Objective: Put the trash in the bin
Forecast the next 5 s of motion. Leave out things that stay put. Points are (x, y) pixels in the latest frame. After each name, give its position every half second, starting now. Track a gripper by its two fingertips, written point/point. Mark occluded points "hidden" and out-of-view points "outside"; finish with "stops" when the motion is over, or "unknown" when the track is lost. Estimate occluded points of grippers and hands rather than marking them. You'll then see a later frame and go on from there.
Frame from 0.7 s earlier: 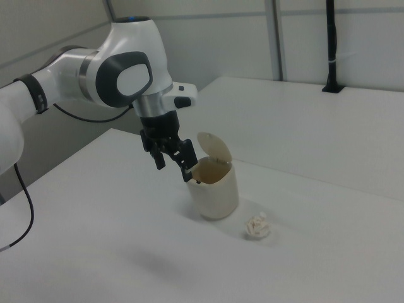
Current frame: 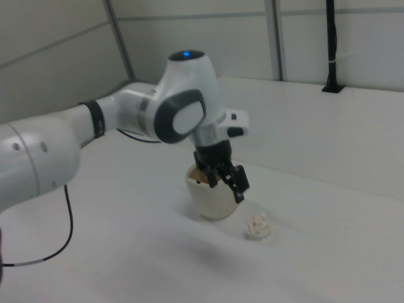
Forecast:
crumpled white paper ball: (258, 226) (258, 226) (258, 220) (260, 207) (254, 193) (219, 175) (198, 164) hidden hidden hidden hidden
gripper: (239, 200)/(215, 186) (272, 233)/(249, 218) (270, 236)/(249, 221) (265, 229)/(256, 222) (259, 192)/(250, 185) (217, 171)/(208, 165) (203, 168)/(188, 160) (206, 169)/(184, 156) (188, 175)/(162, 167) (188, 168)/(159, 162) (183, 169)/(154, 162)

